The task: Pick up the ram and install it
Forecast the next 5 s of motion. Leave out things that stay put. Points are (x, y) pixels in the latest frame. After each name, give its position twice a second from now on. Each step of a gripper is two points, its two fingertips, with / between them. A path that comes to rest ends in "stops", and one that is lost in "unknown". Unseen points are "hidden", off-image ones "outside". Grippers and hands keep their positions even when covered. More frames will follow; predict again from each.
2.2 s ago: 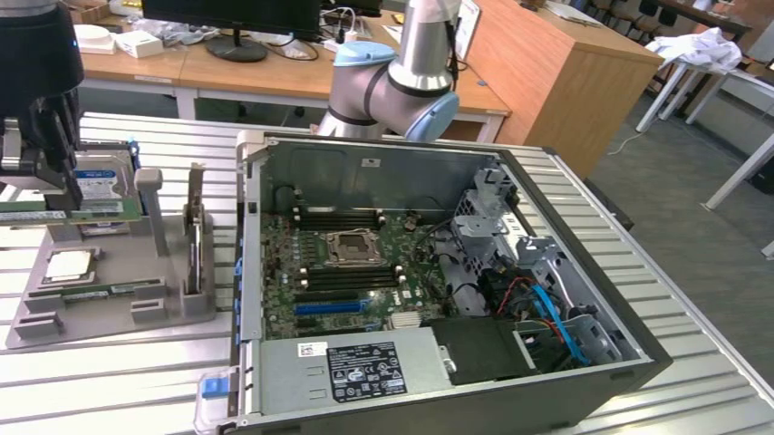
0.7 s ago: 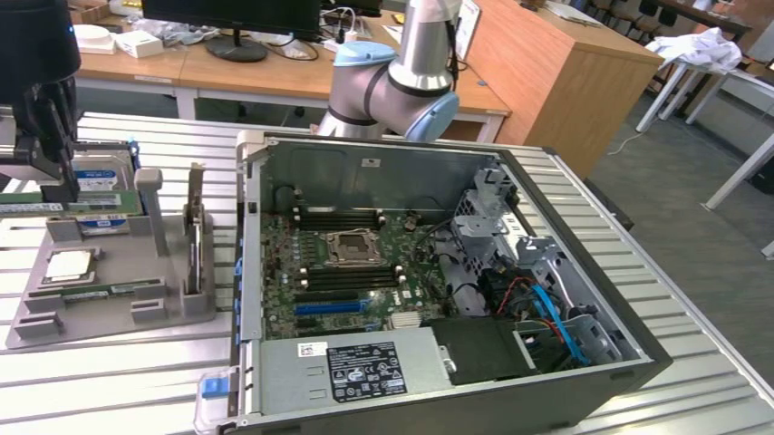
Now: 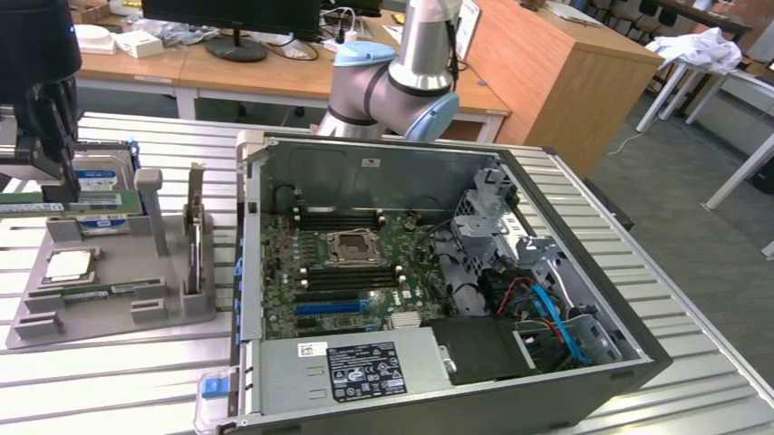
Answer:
green RAM stick: (47, 204) (52, 204) (60, 204) (67, 204) (75, 204) (84, 204) (93, 204) (101, 204) (109, 204) (116, 205) (123, 205)
gripper: (65, 197)/(64, 199) (70, 197)/(70, 199) (77, 198)/(77, 199) (84, 198)/(84, 199) (92, 198)/(91, 199) (101, 198)/(101, 199) (110, 198)/(110, 199) (117, 198)/(117, 200) (125, 198)/(124, 200) (132, 199)/(131, 200) (139, 199)/(139, 200)

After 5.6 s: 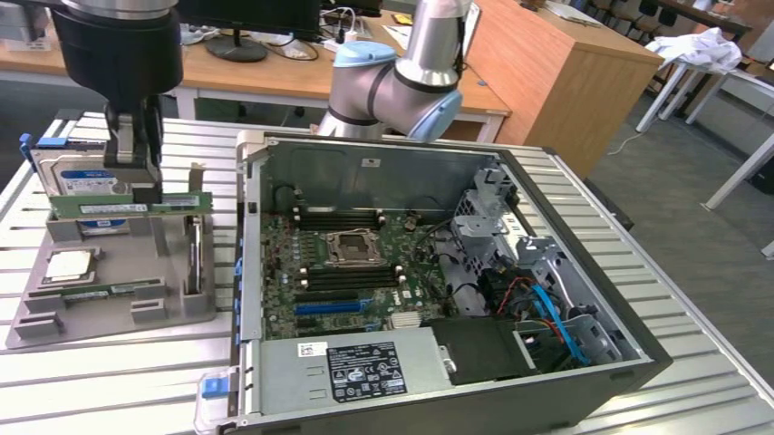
green RAM stick: (132, 205) (138, 205) (145, 205) (152, 205) (160, 205) (167, 205) (175, 205) (183, 205) (190, 205) (196, 205) (203, 205)
gripper: (148, 199)/(148, 200) (156, 199)/(155, 200) (163, 199)/(162, 200) (170, 199)/(170, 200) (178, 199)/(178, 201) (185, 199)/(185, 201) (192, 200)/(192, 201) (198, 200)/(198, 201) (205, 200)/(205, 201) (212, 200)/(212, 201) (219, 200)/(219, 201)

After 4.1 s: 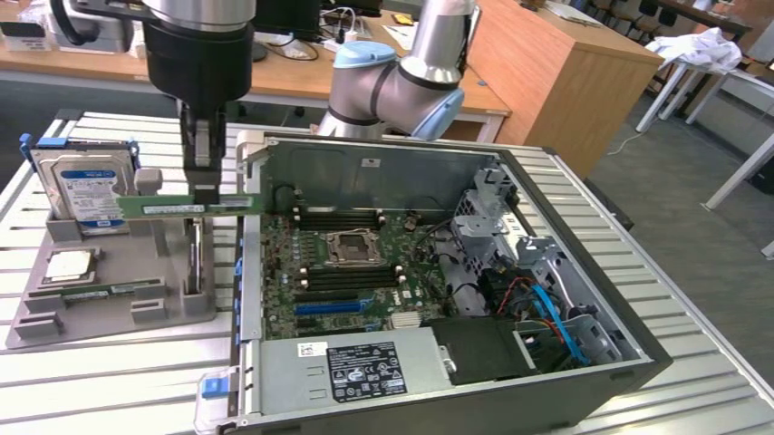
green RAM stick: (191, 205) (197, 205) (204, 205) (210, 205) (216, 205) (223, 206) (229, 207) (235, 207) (241, 207) (247, 207) (252, 207)
gripper: (206, 200)/(206, 201) (213, 200)/(213, 201) (220, 200)/(220, 201) (226, 200)/(226, 201) (231, 200)/(231, 202) (237, 200)/(237, 202) (243, 201)/(243, 202) (249, 201)/(249, 202) (255, 201)/(255, 202) (260, 201)/(260, 202) (265, 201)/(266, 202)

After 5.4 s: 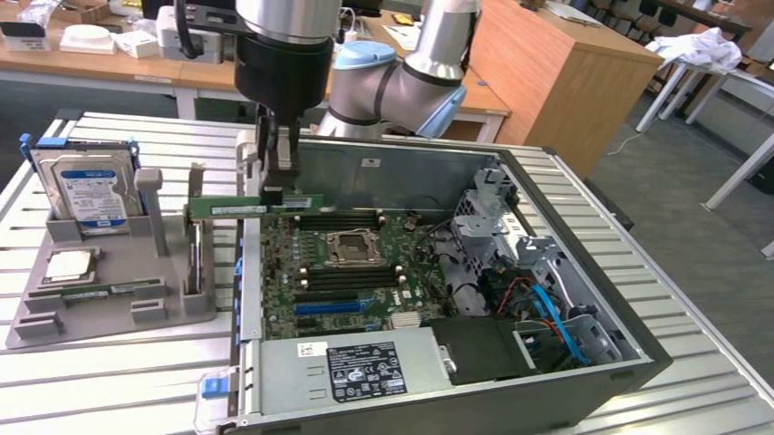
green RAM stick: (256, 207) (262, 207) (267, 207) (271, 207) (276, 207) (281, 207) (285, 207) (291, 207) (297, 207) (303, 208) (311, 208)
gripper: (270, 201)/(270, 202) (275, 201)/(275, 202) (280, 201)/(280, 202) (285, 201)/(285, 202) (289, 201)/(289, 202) (294, 201)/(294, 202) (299, 202)/(299, 203) (304, 202)/(305, 203) (310, 202)/(311, 203) (317, 202)/(317, 203) (324, 202)/(324, 203)

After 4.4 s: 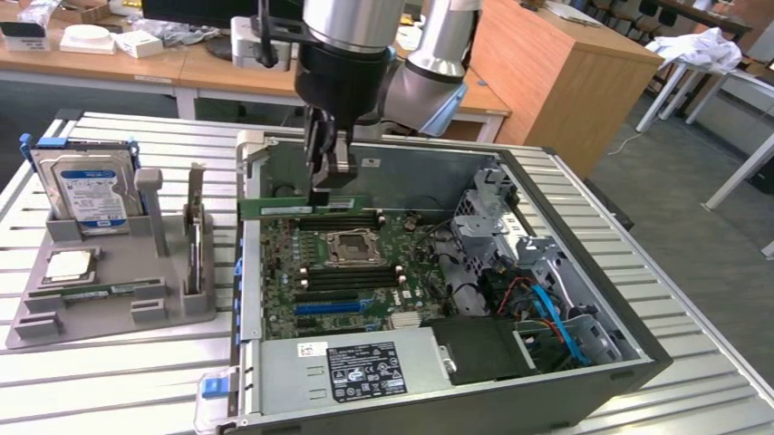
green RAM stick: (301, 208) (309, 208) (317, 208) (325, 208) (334, 208) (345, 208) (356, 208) (367, 208) (375, 207) (379, 204) (384, 202)
gripper: (315, 202)/(316, 203) (322, 202)/(322, 203) (330, 202)/(330, 203) (339, 202)/(340, 203) (349, 202)/(349, 203) (360, 203)/(360, 204) (371, 203)/(371, 204) (381, 203)/(382, 204) (390, 202)/(390, 203) (392, 197)/(392, 198) (398, 196)/(399, 197)

